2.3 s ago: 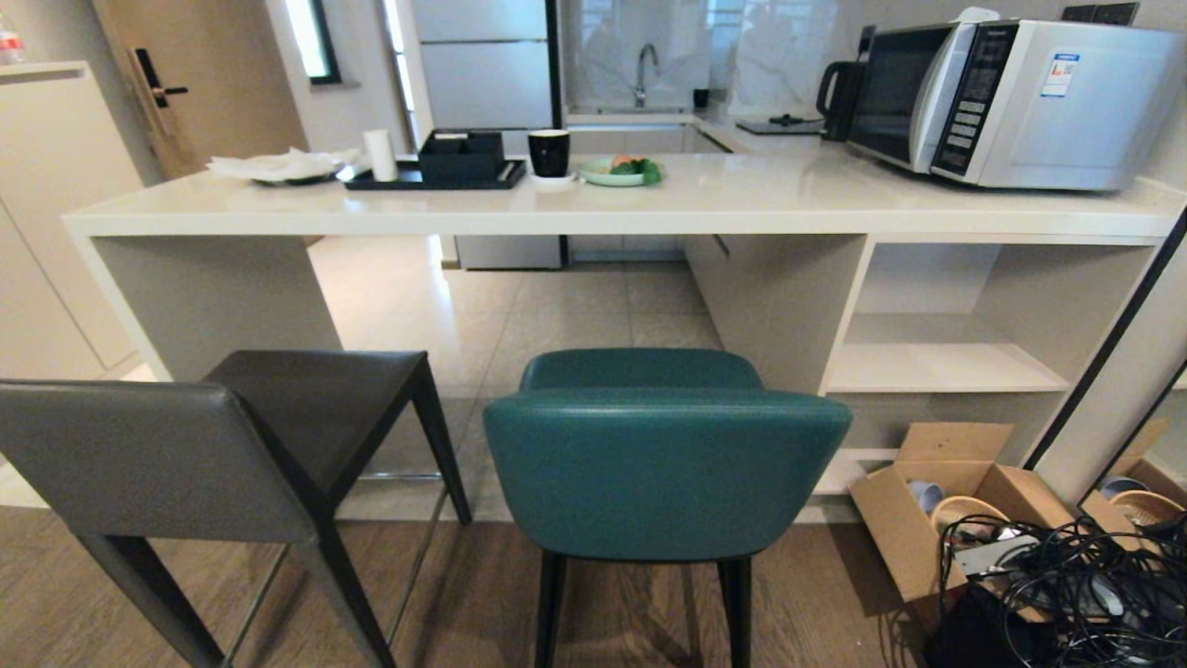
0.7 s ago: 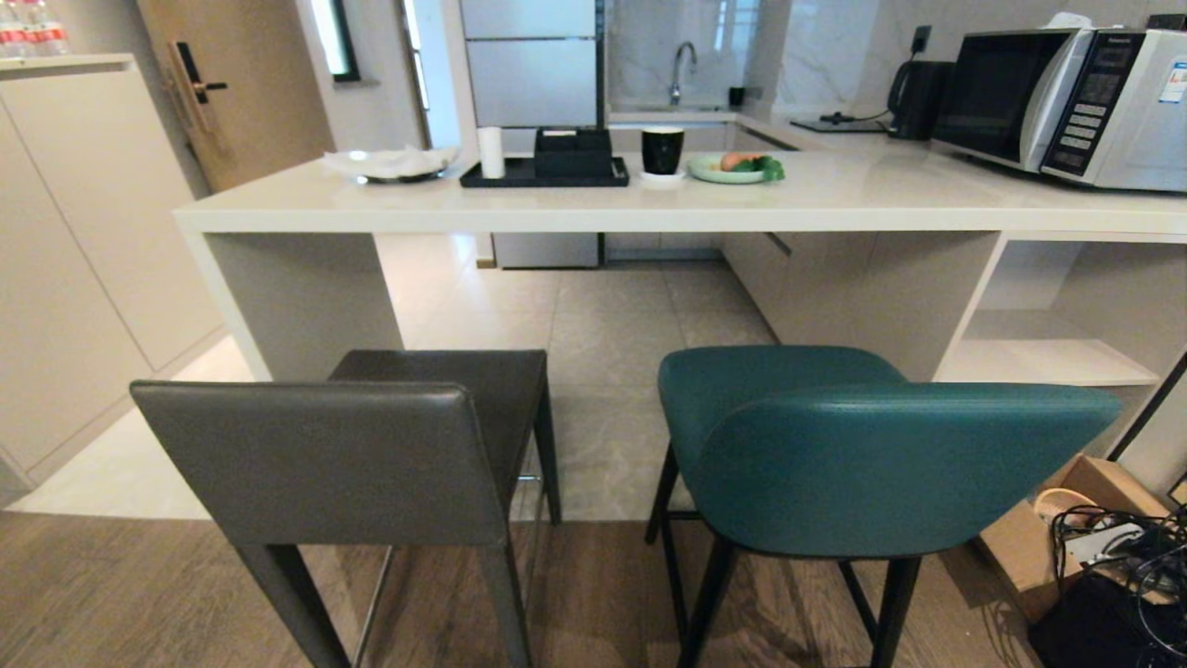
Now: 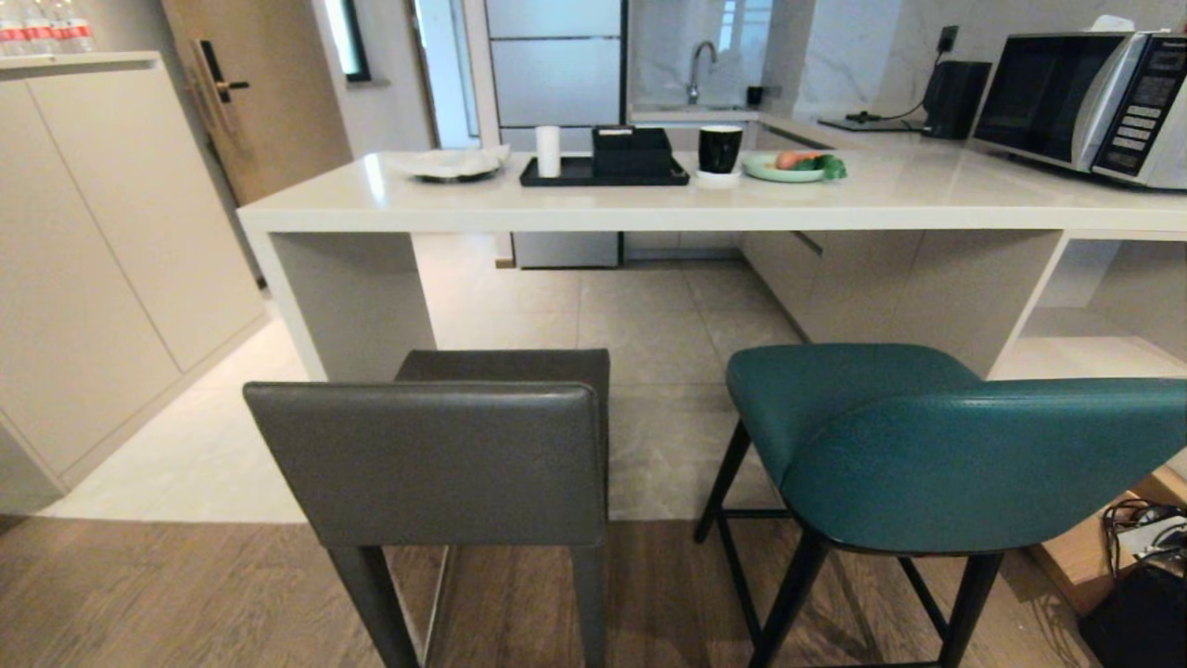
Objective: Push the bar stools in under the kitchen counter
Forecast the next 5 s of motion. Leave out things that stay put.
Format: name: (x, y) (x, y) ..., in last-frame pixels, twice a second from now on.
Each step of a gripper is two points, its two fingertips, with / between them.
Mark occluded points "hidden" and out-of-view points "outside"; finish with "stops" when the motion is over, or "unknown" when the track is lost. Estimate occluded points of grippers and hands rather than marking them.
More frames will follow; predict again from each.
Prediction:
gray leather bar stool: (458, 495) (529, 495) (601, 495) (605, 509) (610, 556) (612, 581) stops
robot's left gripper: outside outside outside outside outside outside outside (55, 422)/(59, 422) (292, 440)/(295, 440) (333, 498)/(336, 498) (372, 503)/(374, 503)
robot's right gripper: outside outside outside outside outside outside outside outside (1044, 496)/(1046, 497) (892, 532)/(894, 531) (867, 554)/(869, 553)

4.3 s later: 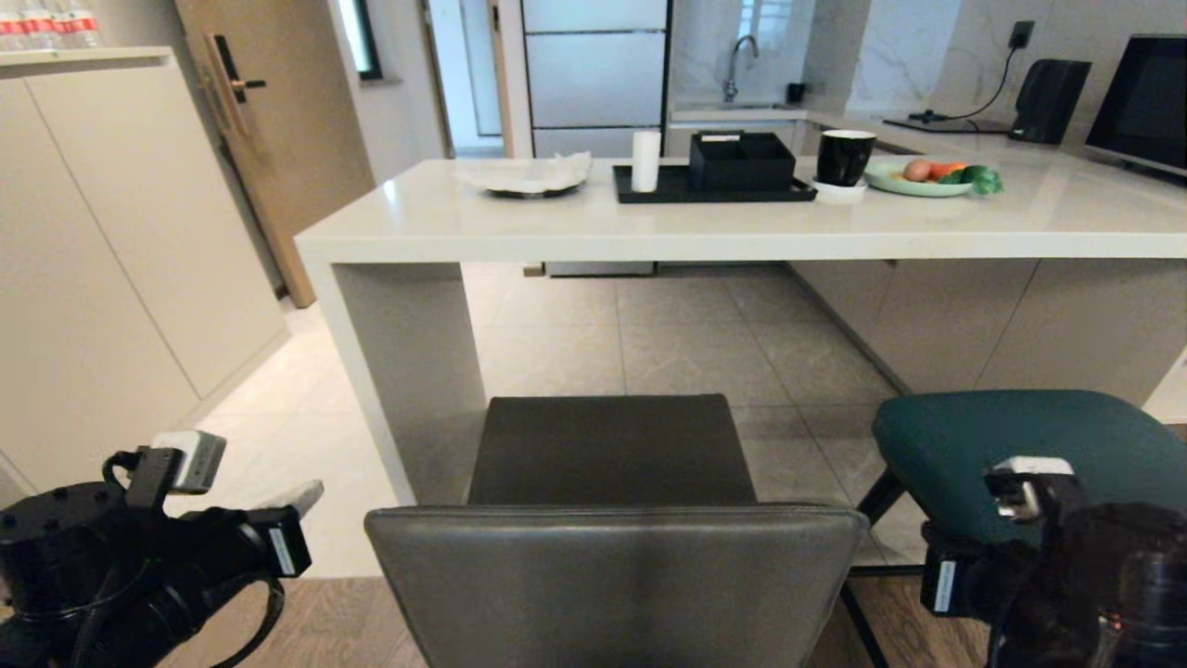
robot's left gripper: (318, 478)/(320, 478) (359, 506)/(362, 507) (398, 499)/(401, 499) (414, 505)/(417, 506) (427, 506)/(430, 507) (446, 520)/(448, 520) (435, 511)/(438, 512) (377, 494)/(380, 494) (447, 529)/(450, 530) (493, 568)/(496, 570) (494, 569)/(496, 571)
robot's right gripper: (929, 517)/(931, 517) (869, 553)/(871, 553) (858, 547)/(860, 547) (837, 539)/(839, 538) (803, 521)/(804, 521) (797, 513)/(799, 513) (811, 527)/(813, 526) (821, 520)/(823, 519) (813, 510)/(815, 510) (798, 504)/(799, 503) (797, 505)/(799, 505)

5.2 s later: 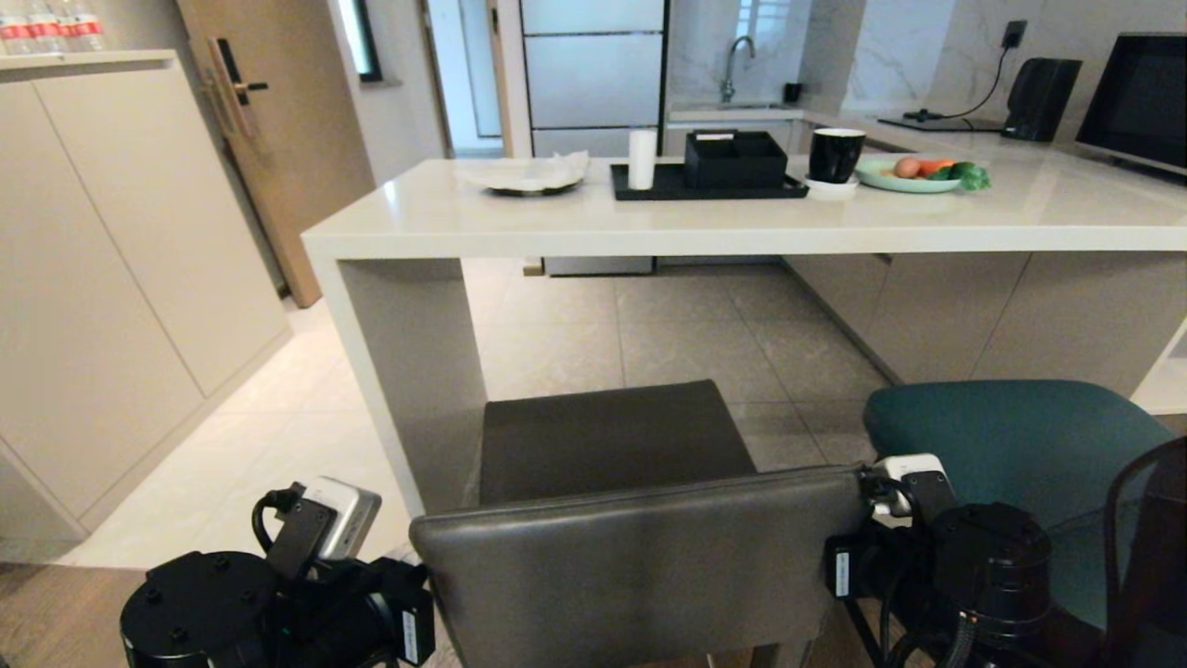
gray leather bar stool: (629, 566) (620, 569) (623, 566) (614, 559) (614, 555) (633, 541) (614, 530) (603, 527) (596, 527) stops
robot's left gripper: (492, 567)/(495, 569) (457, 532)/(460, 533) (432, 515)/(434, 515) (445, 521)/(447, 521) (457, 520)/(459, 521) (474, 456)/(476, 456) (443, 453)/(445, 453) (431, 471)/(434, 472) stops
robot's right gripper: (796, 504)/(798, 504) (785, 529)/(787, 528) (854, 507)/(856, 507) (799, 465)/(801, 465) (775, 479)/(777, 478) (808, 499)/(810, 499) (777, 466)/(779, 465) (764, 454)/(766, 454) (754, 450)/(756, 449) stops

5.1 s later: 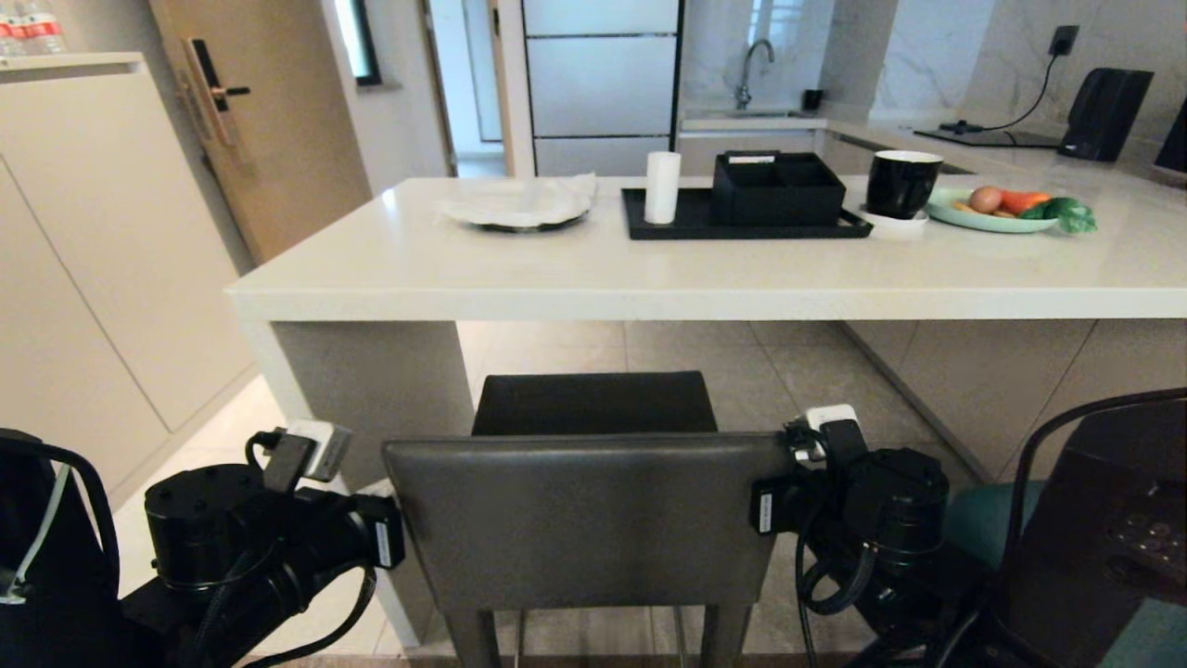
robot's left gripper: (431, 479)/(434, 479) (431, 479)/(434, 479) (431, 478)/(433, 479) (394, 470)/(397, 471) (338, 456)/(341, 456) (318, 458)/(321, 459) (220, 436)/(224, 436) (20, 504)/(23, 505) outside stops
robot's right gripper: (749, 451)/(750, 450) (748, 451)/(750, 451) (747, 452)/(749, 452) (777, 454)/(778, 454) (852, 446)/(854, 446) (900, 465)/(902, 465) (1102, 438)/(1105, 438) outside outside stops

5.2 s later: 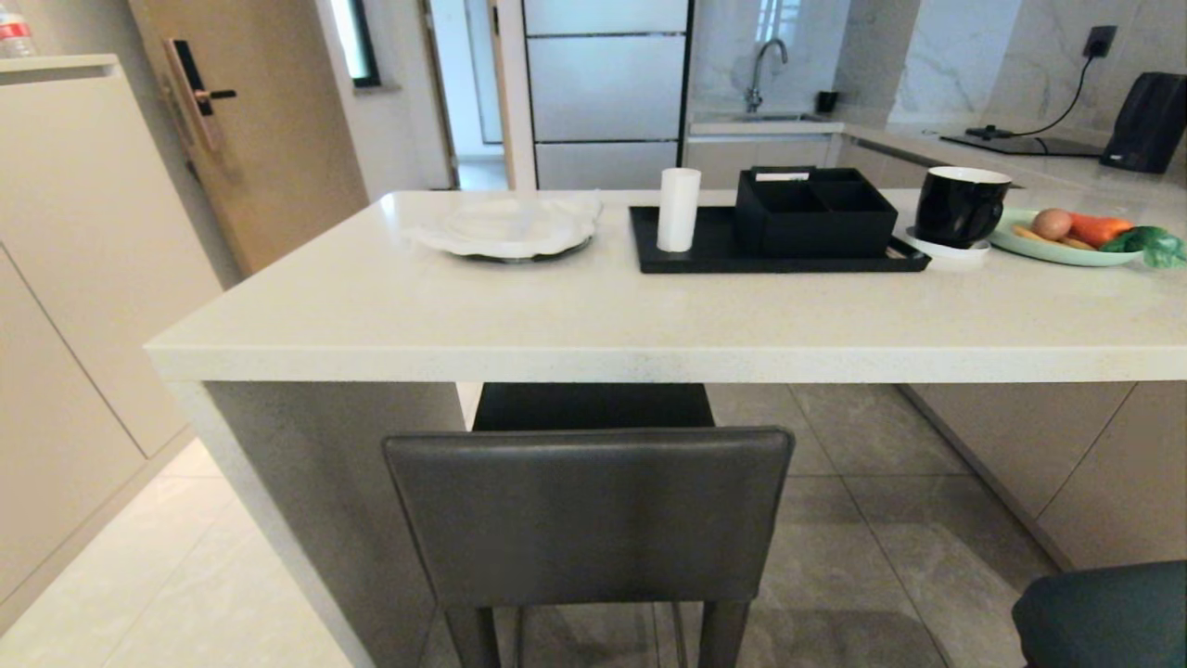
gray leather bar stool: (590, 521) (590, 521) (590, 521) (590, 521) (590, 521) (590, 521) (590, 521) (590, 521) (590, 521) (589, 492) (587, 452)

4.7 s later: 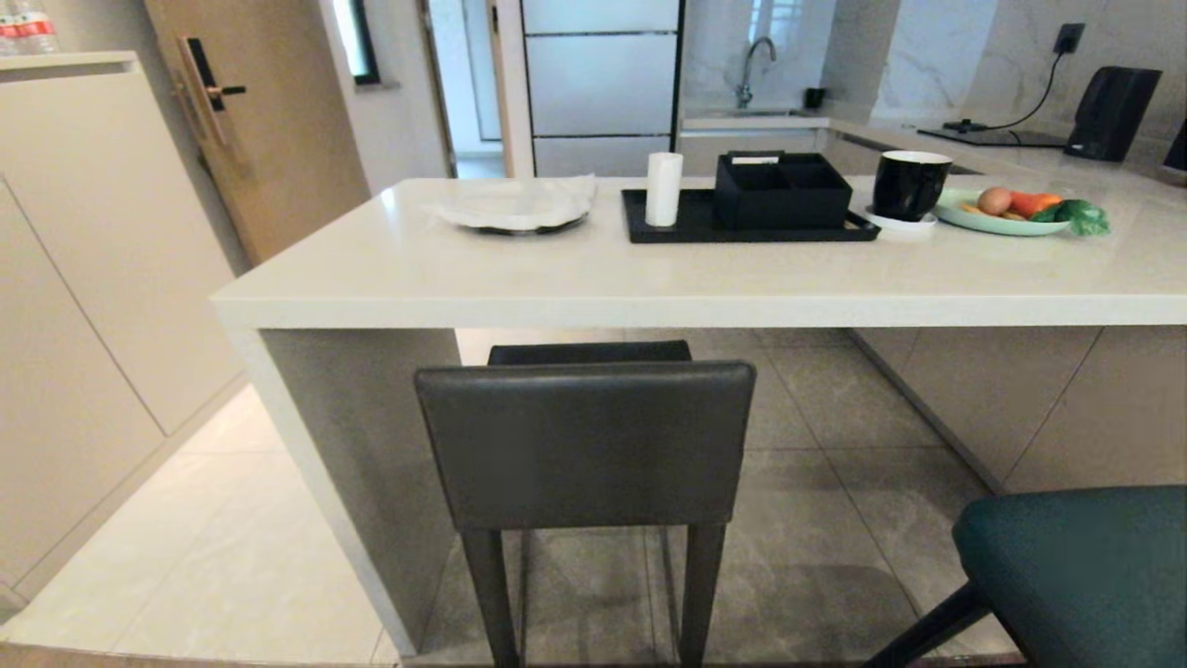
gray leather bar stool: (588, 479) (586, 439) (586, 410) (581, 403) (544, 403) (492, 403) (440, 403) (390, 403) (341, 403) (299, 403) (273, 403)

